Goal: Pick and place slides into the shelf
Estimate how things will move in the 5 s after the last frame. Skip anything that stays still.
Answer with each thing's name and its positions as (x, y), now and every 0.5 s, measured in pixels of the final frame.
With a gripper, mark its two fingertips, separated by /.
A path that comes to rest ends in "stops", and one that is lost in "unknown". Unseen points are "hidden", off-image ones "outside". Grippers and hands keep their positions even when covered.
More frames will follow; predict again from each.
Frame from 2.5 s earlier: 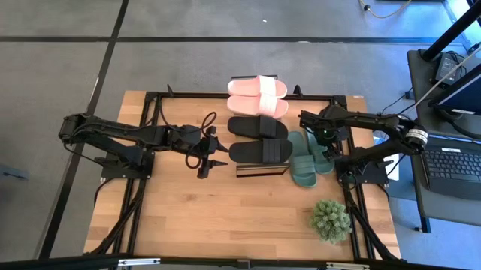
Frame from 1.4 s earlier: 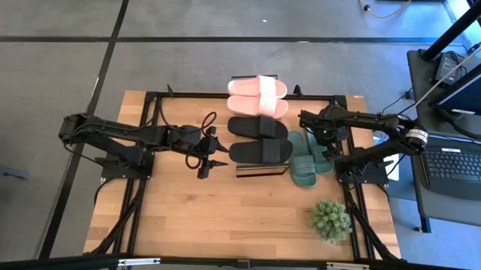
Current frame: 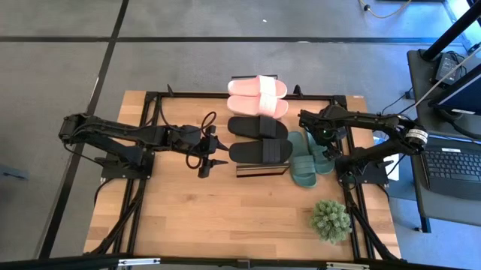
teal slide sandal: (319, 147) (319, 148) (319, 148) (319, 148) (317, 146) (315, 142) (317, 138) stops
robot's left gripper: (230, 151)/(228, 162) (230, 151)/(228, 162) (230, 151)/(228, 162) (230, 151)/(228, 162) (230, 151)/(228, 162) (230, 151)/(228, 162) (230, 151)/(228, 162) (230, 151)/(228, 162) (230, 150)/(229, 162) (230, 150)/(229, 162) (232, 135)/(232, 146)
robot's right gripper: (319, 145)/(326, 155) (319, 147)/(324, 154) (321, 149)/(322, 152) (321, 150)/(322, 151) (319, 149)/(321, 151) (327, 143)/(328, 145) (333, 133)/(335, 135) (331, 132)/(333, 134) (324, 129)/(325, 131) (320, 127)/(321, 129) (318, 125)/(321, 127)

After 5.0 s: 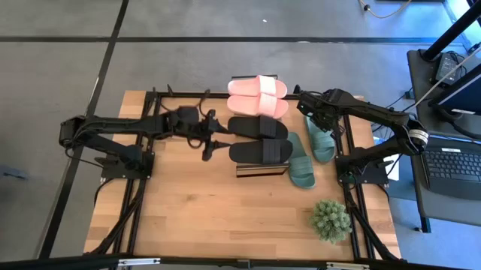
robot's left gripper: (232, 135)/(232, 146) (224, 115)/(223, 126) (220, 119)/(217, 130) (220, 119)/(217, 130) (220, 119)/(217, 129) (218, 112)/(216, 122) (218, 110)/(216, 121) (218, 110)/(216, 121) stops
robot's right gripper: (318, 125)/(321, 127) (321, 107)/(323, 109) (313, 114)/(315, 117) (309, 132)/(312, 133) (309, 133)/(312, 134) (317, 134)/(322, 137) (308, 142)/(320, 150) (307, 132)/(315, 141) (312, 139)/(320, 148) (309, 144)/(317, 153) (317, 137)/(324, 147)

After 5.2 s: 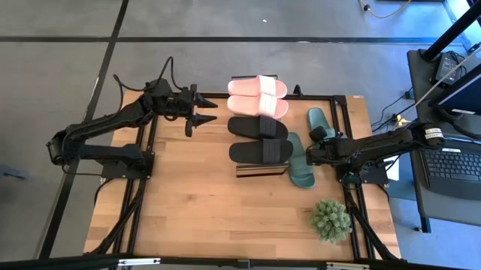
teal slide sandal: (322, 134) (323, 133) (324, 133) (324, 132) (325, 131) (325, 129) (328, 118) (319, 119) (310, 119) (300, 116) (289, 115)
robot's right gripper: (318, 136)/(324, 146) (319, 135)/(326, 145) (319, 135)/(326, 144) (320, 135)/(325, 142) (323, 137)/(325, 140) (319, 132)/(319, 132) (323, 121)/(323, 121) (321, 123)/(321, 123) (312, 121)/(312, 121) (299, 119)/(299, 119) (289, 119)/(289, 119)

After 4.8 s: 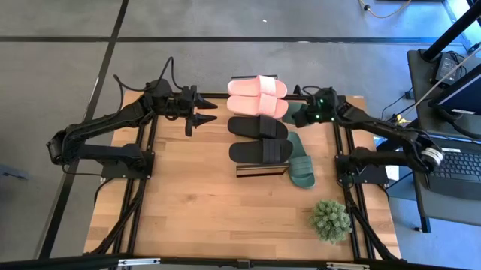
teal slide sandal: (293, 115) (283, 116) (274, 117) (273, 117) (273, 117) (273, 117) (272, 117) (270, 117) (266, 117) hidden hidden
robot's left gripper: (218, 107)/(217, 117) (218, 107)/(217, 117) (217, 103)/(218, 112) (216, 99)/(218, 108) stops
robot's right gripper: (293, 117)/(294, 117) (285, 121)/(285, 121) (283, 121)/(285, 119) (283, 120)/(287, 117) (283, 117)/(289, 113) (298, 114)/(306, 113) (303, 118)/(313, 118) (304, 120)/(314, 119) (296, 118)/(306, 117) (288, 115)/(297, 115) (284, 112)/(293, 112)

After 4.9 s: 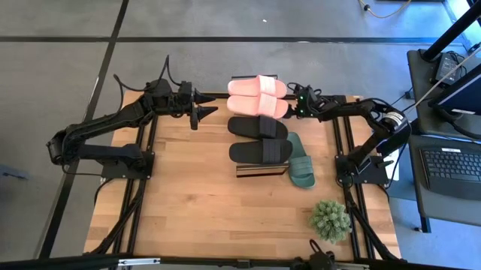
robot's right gripper: (284, 112)/(293, 113) (286, 111)/(295, 112) (295, 98)/(304, 99) (300, 106)/(307, 108) (314, 117)/(319, 121) (295, 138)/(301, 137) (291, 164)/(298, 154) (305, 182)/(310, 168) (310, 183)/(314, 170) (309, 184)/(312, 172) (305, 182)/(309, 170)

